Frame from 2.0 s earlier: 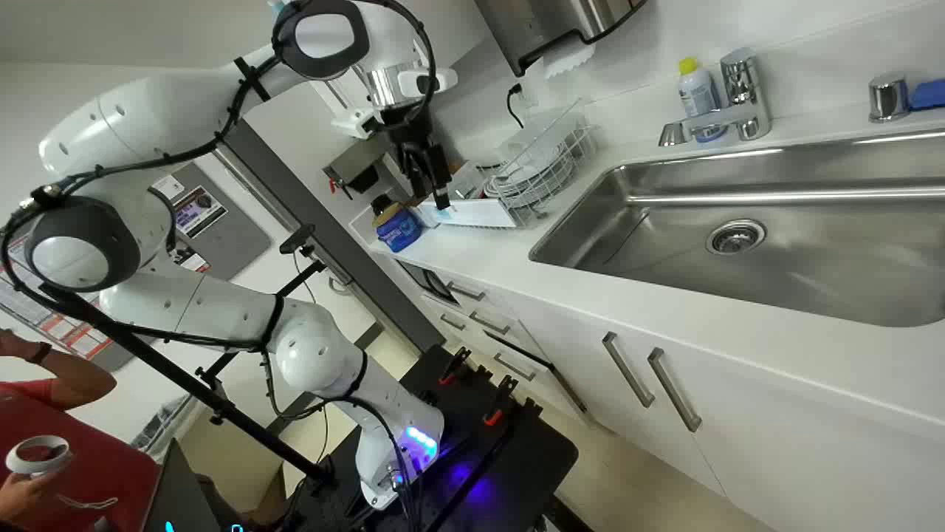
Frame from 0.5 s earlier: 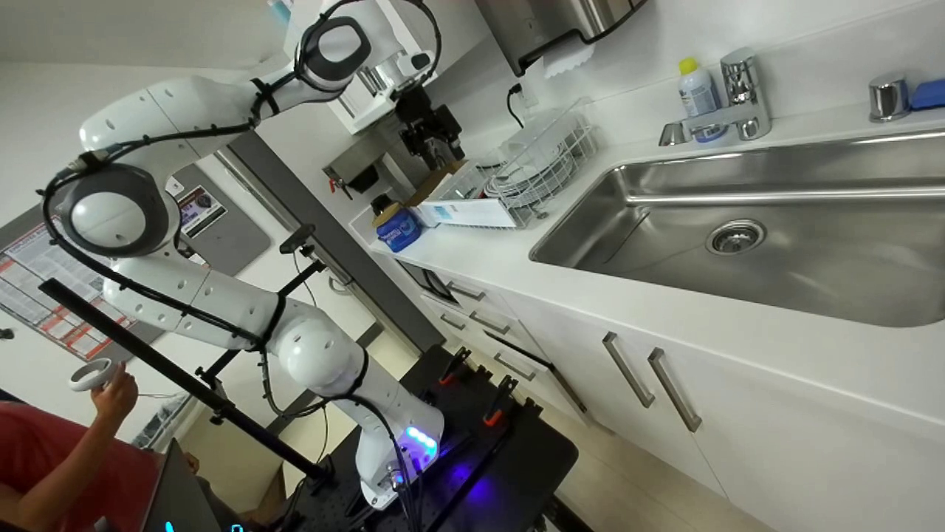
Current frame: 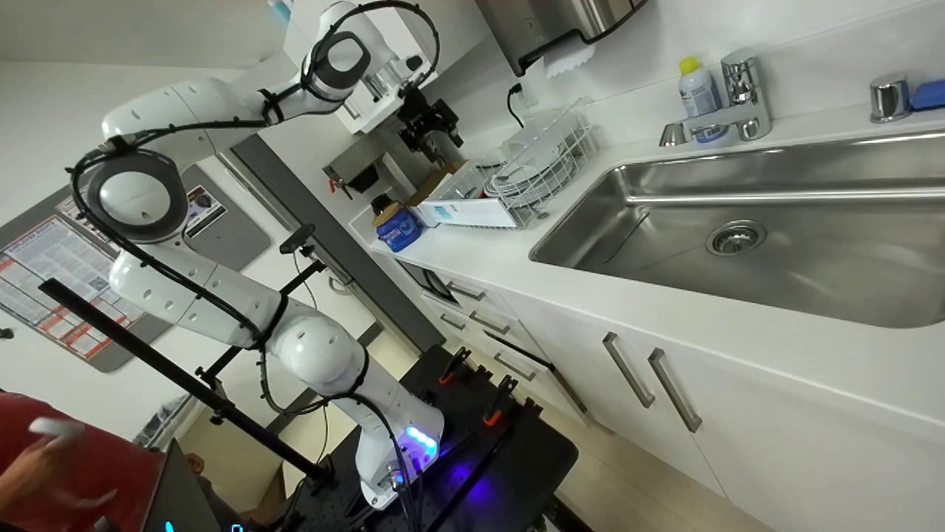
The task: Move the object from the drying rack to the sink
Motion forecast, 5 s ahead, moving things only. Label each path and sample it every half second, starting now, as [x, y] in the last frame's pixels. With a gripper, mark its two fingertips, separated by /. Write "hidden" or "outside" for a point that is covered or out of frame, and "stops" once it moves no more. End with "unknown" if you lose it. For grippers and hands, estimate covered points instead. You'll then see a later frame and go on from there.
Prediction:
gripper: [461, 145]/[436, 160] [464, 140]/[439, 155] [478, 119]/[457, 141] [499, 111]/[480, 135] [496, 128]/[480, 152] [495, 130]/[479, 153] [502, 135]/[490, 160] [510, 128]/[504, 155] [520, 131]/[516, 156] [522, 134]/[521, 144] [516, 134]/[516, 136]

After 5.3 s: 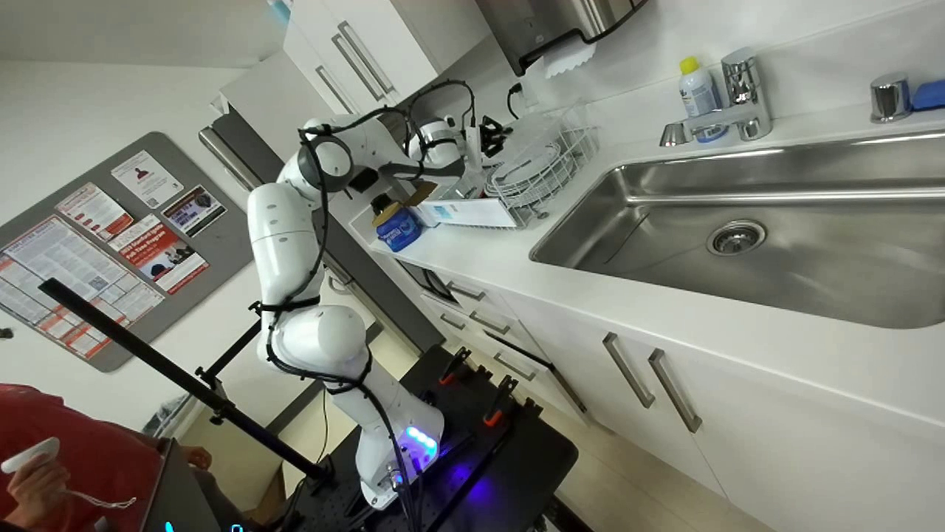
clear plastic container: [532, 136] [516, 133] [500, 130] [485, 125] [484, 124] [496, 133] [506, 142] [522, 148] [566, 159] [592, 185] [609, 207]
gripper: [509, 131]/[509, 133] [498, 130]/[498, 132] [478, 128]/[478, 131] [458, 121]/[458, 124] [452, 109]/[453, 112] [469, 117]/[470, 120] [481, 125]/[482, 128] [495, 125]/[496, 129] [548, 132]/[548, 135] [571, 161]/[571, 164] [592, 185]/[592, 187]

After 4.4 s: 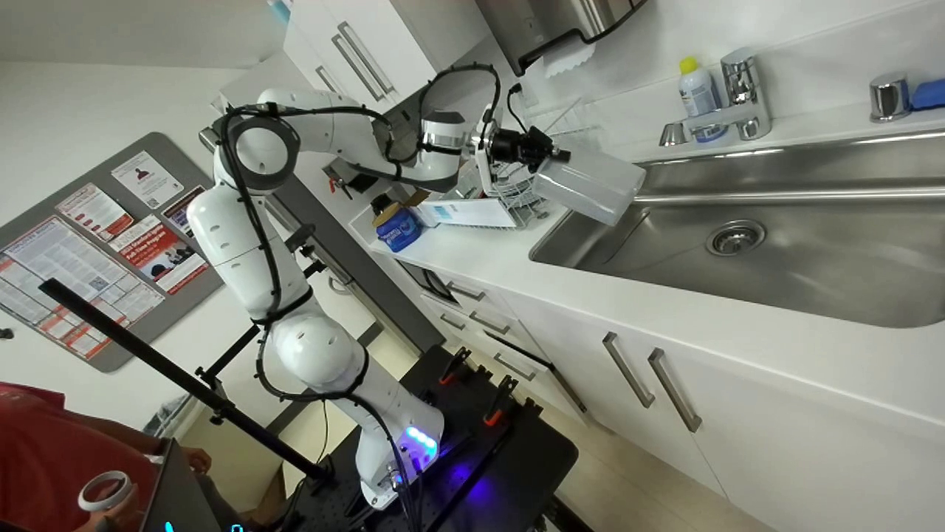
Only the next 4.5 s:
clear plastic container: [589, 180] [606, 204] [622, 215] [638, 224] [653, 230] [677, 234] [694, 237] [695, 240] stops
gripper: [568, 156]/[568, 159] [587, 180]/[586, 182] [610, 196]/[610, 198] [625, 203]/[625, 205] [631, 203]/[631, 204] [667, 215]/[667, 216] [682, 216]/[682, 218] [677, 201]/[674, 214] [658, 173]/[646, 190] [627, 173]/[605, 189]

